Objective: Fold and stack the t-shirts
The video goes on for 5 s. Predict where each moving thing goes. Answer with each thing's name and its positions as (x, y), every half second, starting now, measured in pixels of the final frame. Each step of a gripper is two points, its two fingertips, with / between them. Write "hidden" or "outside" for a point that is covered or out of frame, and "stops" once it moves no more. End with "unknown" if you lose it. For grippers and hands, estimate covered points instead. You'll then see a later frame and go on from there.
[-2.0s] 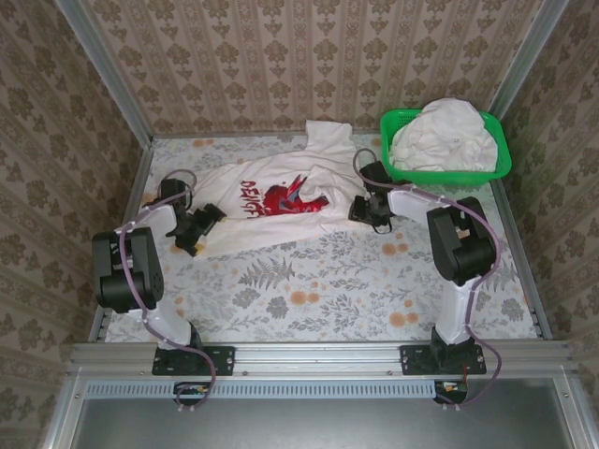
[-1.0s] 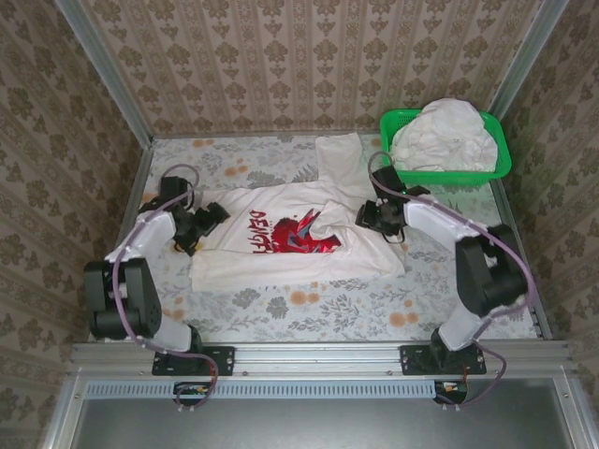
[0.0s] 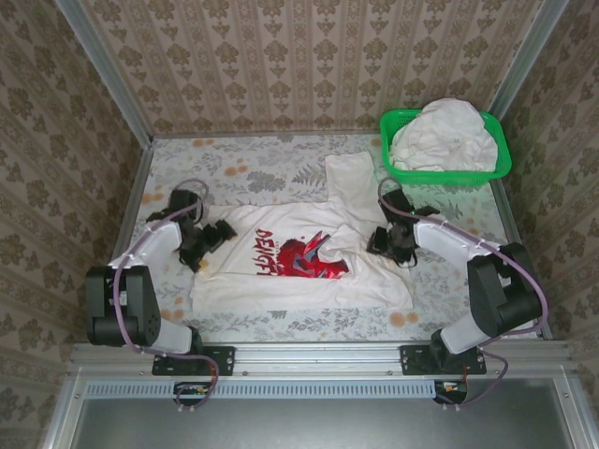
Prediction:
white t-shirt with red print: (305, 250) (305, 250) (305, 250) (304, 250) (301, 249) (298, 249) (292, 247) stops
robot's left gripper: (207, 262)/(231, 240) (206, 211)/(223, 196) (209, 212)/(219, 204) (214, 212)/(217, 210) (208, 212)/(208, 212) (198, 214)/(198, 214) (191, 215)/(191, 215) (192, 215)/(192, 215) (193, 214)/(193, 214) (194, 214)/(194, 214) (192, 207)/(192, 207)
robot's right gripper: (374, 252)/(388, 257) (366, 200)/(380, 205) (364, 204)/(379, 209) (364, 202)/(378, 208) (364, 178)/(377, 181) (355, 175)/(367, 177) (353, 176)/(364, 175) (352, 177)/(361, 177) (350, 175)/(360, 175) (353, 174)/(353, 174) (354, 165)/(354, 165)

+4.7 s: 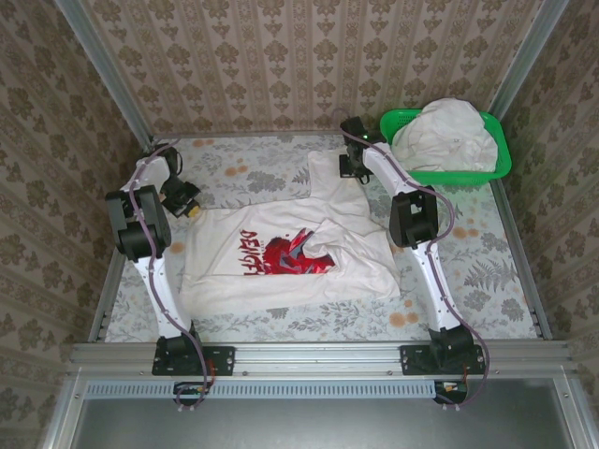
white t-shirt with red print: (292, 247) (290, 246) (289, 247) (291, 255) (291, 262) (290, 268) stops
robot's left gripper: (194, 214)/(194, 214) (189, 199)/(189, 199) (188, 208)/(188, 208) (178, 227)/(178, 227) (176, 246)/(176, 246) (178, 259)/(178, 259) (181, 268)/(181, 268) (183, 277)/(183, 277) (180, 280)/(185, 275) (175, 257)/(202, 236) (199, 223)/(231, 221)
robot's right gripper: (353, 173)/(353, 173) (358, 158)/(358, 158) (358, 168)/(358, 168) (365, 180)/(365, 180) (383, 199)/(383, 199) (390, 228)/(390, 228) (391, 250)/(391, 250) (390, 262)/(390, 262) (379, 270)/(397, 268) (359, 234)/(378, 238) (354, 244)/(359, 245)

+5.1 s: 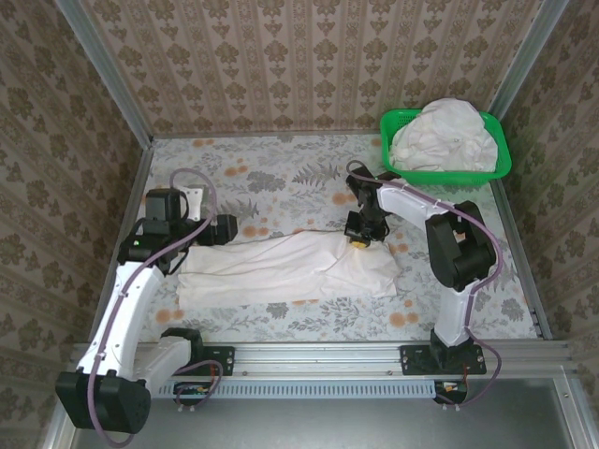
white t-shirt with red print: (289, 269) (289, 269) (289, 269) (289, 269) (289, 269) (289, 269) (289, 268) (288, 263) (286, 254) (285, 243) (282, 239)
robot's left gripper: (200, 222)/(232, 223) (203, 221)/(235, 226) (222, 228)/(250, 235) (301, 232)/(315, 249) (334, 252)/(338, 257) (328, 259)/(328, 259) (319, 253)/(320, 253) (263, 228)/(284, 236) (215, 259)/(243, 252) (210, 272)/(238, 260) (205, 268)/(224, 258)
robot's right gripper: (357, 245)/(357, 245) (336, 244)/(336, 244) (322, 242)/(342, 238) (378, 254)/(392, 261) (377, 248)/(377, 249) (375, 228)/(375, 228) (365, 225)/(380, 232) (338, 245)/(355, 246) (335, 245)/(354, 247) (310, 190)/(333, 194) (343, 202)/(362, 215)

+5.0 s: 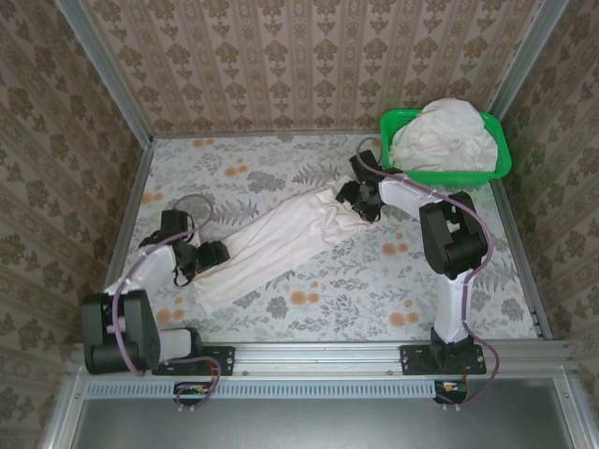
white t-shirt with red print: (282, 239) (276, 230) (270, 228) (270, 228) (275, 226) (280, 224) (281, 225) (284, 225) stops
robot's left gripper: (204, 268)/(224, 258) (216, 279)/(231, 272) (213, 270)/(234, 258) (202, 264)/(213, 258) (223, 287)/(231, 283) (258, 285)/(268, 282) (245, 259)/(257, 255) (248, 291)/(251, 291) (257, 299)/(263, 298) (208, 245)/(233, 241) (190, 218)/(219, 229)
robot's right gripper: (342, 202)/(361, 214) (332, 183)/(347, 198) (313, 162)/(329, 175) (322, 181)/(332, 190) (311, 180)/(317, 187) (305, 164)/(315, 174) (316, 178)/(331, 186) (299, 197)/(308, 200) (294, 187)/(304, 193) (297, 191)/(315, 192) (272, 269)/(285, 246)

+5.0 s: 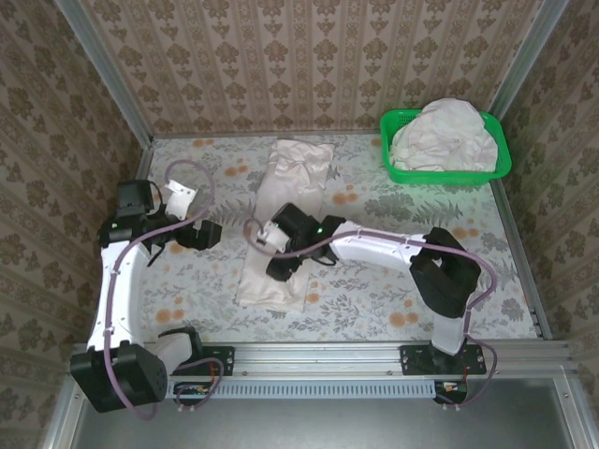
white t-shirt with red print: (286, 224) (286, 224) (287, 223) (293, 213) (299, 204) (299, 201) (299, 199) stops
robot's left gripper: (191, 218)/(219, 229) (188, 228)/(216, 240) (184, 225)/(213, 236) (195, 223)/(222, 237) (217, 237)/(240, 260) (220, 242)/(241, 266) (221, 246)/(243, 269) (221, 242)/(243, 263) (220, 238)/(243, 259) (220, 231)/(244, 245) (231, 232)/(255, 244)
robot's right gripper: (272, 270)/(284, 247) (269, 304)/(269, 279) (270, 298)/(269, 290) (291, 290)/(291, 289) (302, 241)/(302, 240) (297, 216)/(297, 216) (293, 205)/(294, 205) (293, 196)/(293, 196) (291, 200)/(295, 192) (293, 210)/(306, 188) (300, 207)/(313, 184)

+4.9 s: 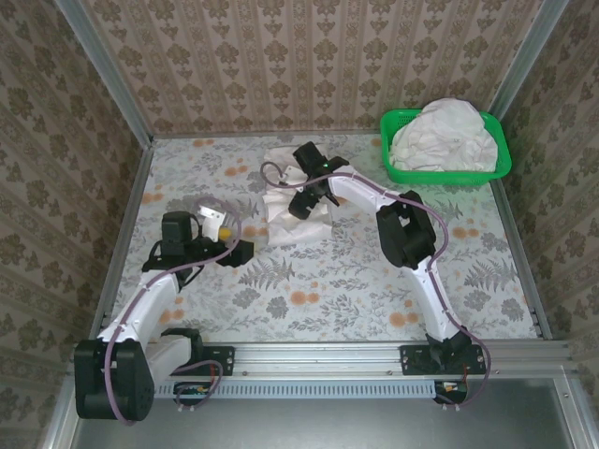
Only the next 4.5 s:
white t-shirt with red print: (298, 195) (298, 195) (298, 195) (298, 195) (298, 195) (309, 211) (320, 224) (330, 232) (331, 218) (332, 204)
robot's left gripper: (230, 233)/(254, 243) (231, 230)/(255, 242) (227, 225)/(251, 244) (221, 236)/(245, 255) (221, 238)/(245, 258) (224, 235)/(247, 256) (244, 233)/(257, 262) (248, 236)/(258, 265) (246, 234)/(256, 263) (240, 219)/(257, 240)
robot's right gripper: (298, 209)/(311, 186) (312, 171)/(328, 149) (303, 219)/(312, 193) (292, 247)/(291, 228) (296, 238)/(296, 236) (311, 263)/(311, 263) (330, 277)/(330, 277) (327, 249)/(327, 248) (321, 215)/(321, 215) (323, 215)/(323, 215)

